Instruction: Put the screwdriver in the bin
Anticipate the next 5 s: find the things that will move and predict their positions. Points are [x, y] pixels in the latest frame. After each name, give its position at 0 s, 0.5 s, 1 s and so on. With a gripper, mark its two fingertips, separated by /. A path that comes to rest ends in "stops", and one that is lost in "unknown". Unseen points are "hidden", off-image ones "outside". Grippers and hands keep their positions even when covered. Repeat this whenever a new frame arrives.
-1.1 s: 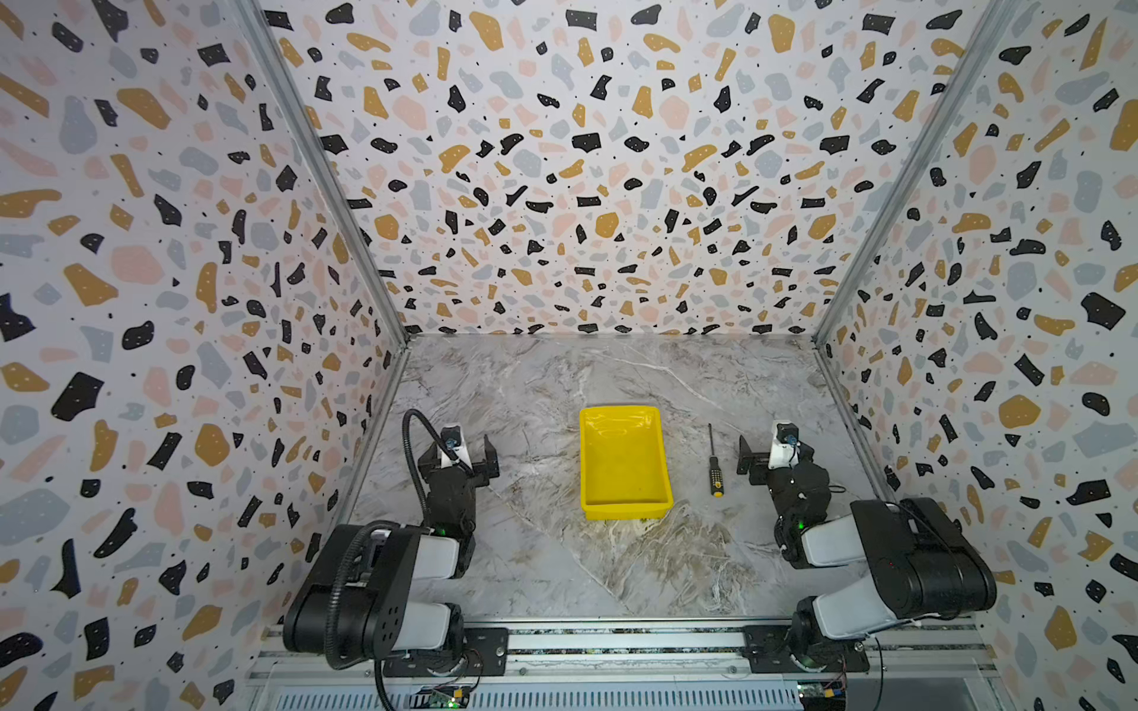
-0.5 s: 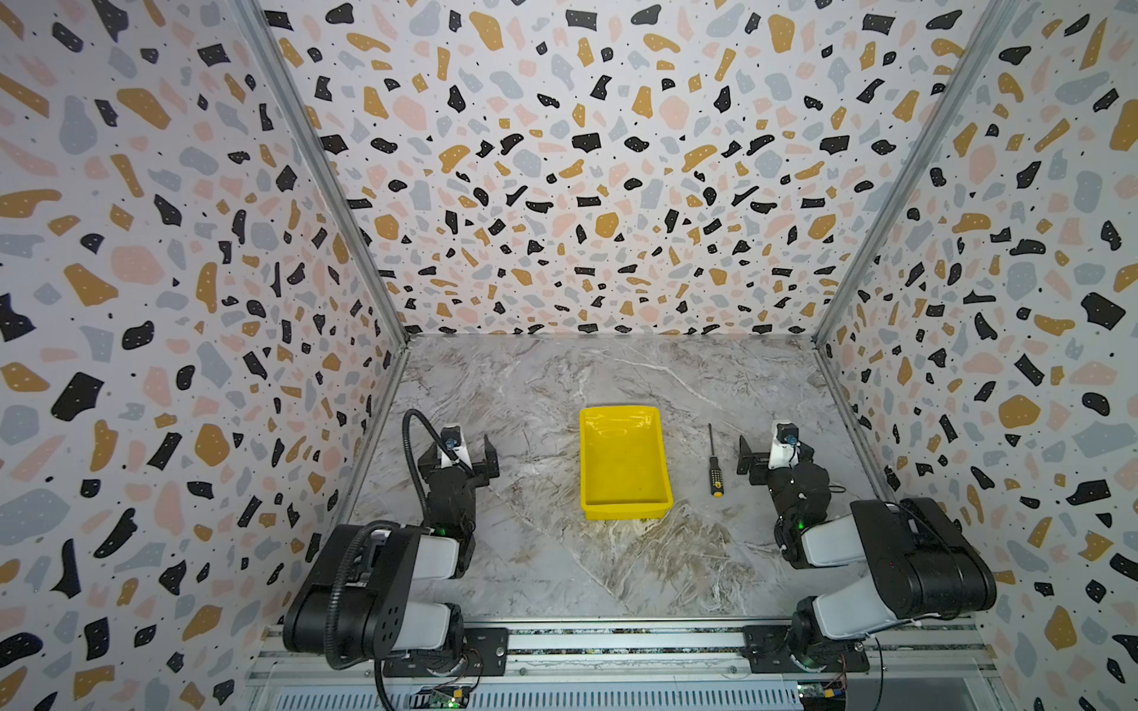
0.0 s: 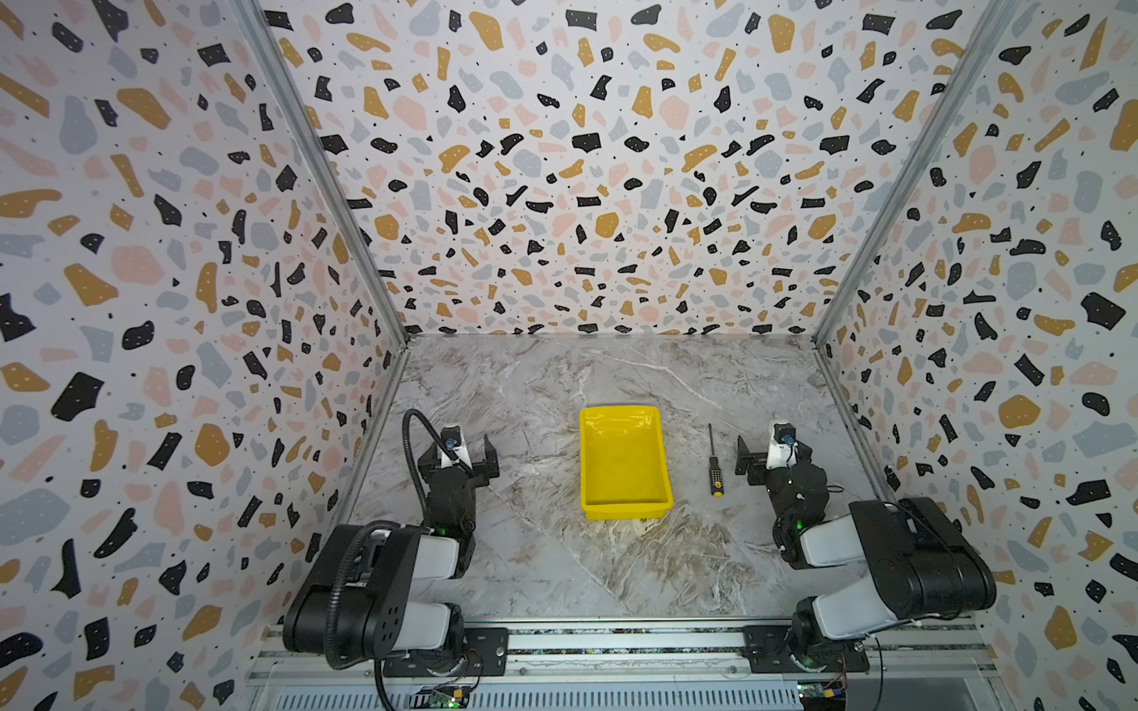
black and yellow screwdriver: [715, 462] [715, 462] [715, 462] [715, 462] [715, 462] [716, 461] [716, 461] [690, 431] [608, 444] [608, 455] [603, 460]
left gripper: [432, 444]/[485, 435] [429, 427]/[482, 414] [420, 450]/[472, 434] [411, 474]/[463, 454] [407, 484]/[459, 462] stops
right gripper: [740, 435]/[800, 443] [742, 441]/[802, 448] [727, 450]/[770, 452] [712, 460]/[738, 457] [707, 465]/[725, 460] [710, 467]/[724, 463] [713, 469]/[724, 467] [687, 448]/[697, 446] [605, 462]/[615, 460] [605, 471]/[615, 469] [599, 476]/[610, 475]

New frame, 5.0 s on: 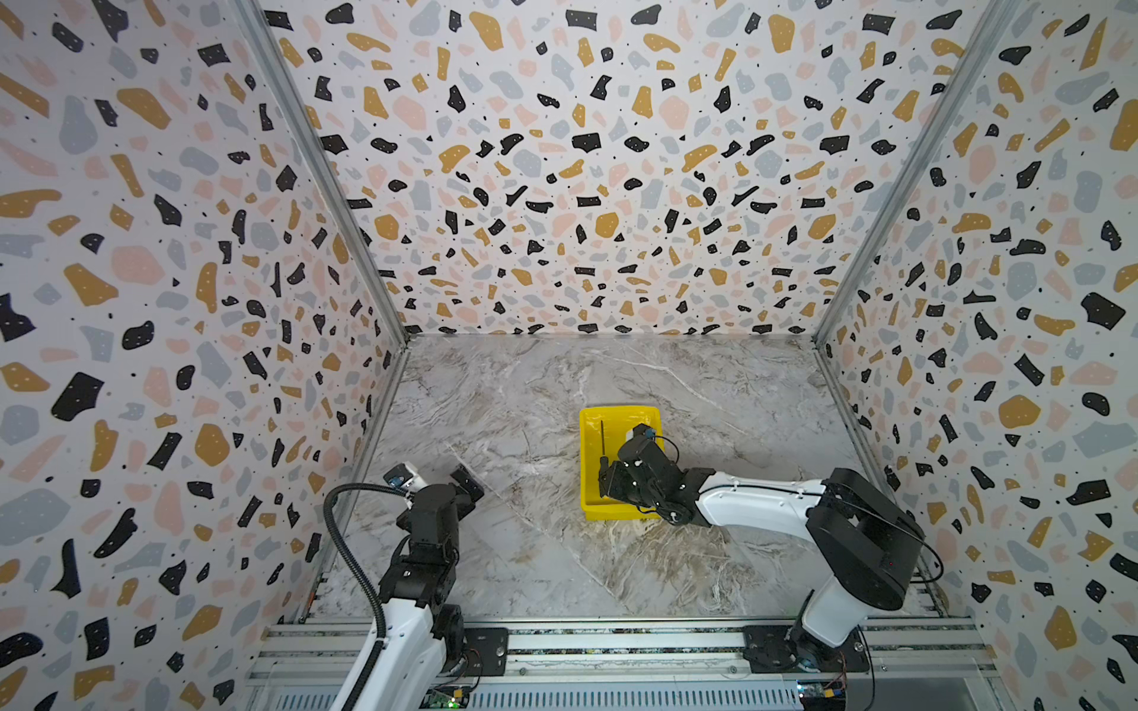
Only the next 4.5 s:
left gripper: [407, 485]/[461, 464] [407, 485]/[461, 464] [408, 485]/[461, 464] [409, 486]/[462, 466] [410, 487]/[463, 467] [415, 487]/[466, 469] [408, 471]/[459, 452] [410, 461]/[462, 442] stops
right gripper: [599, 476]/[610, 475] [593, 478]/[617, 470] [627, 445]/[665, 437] [703, 471]/[753, 455] [739, 447]/[795, 447] [752, 433]/[809, 443] stops

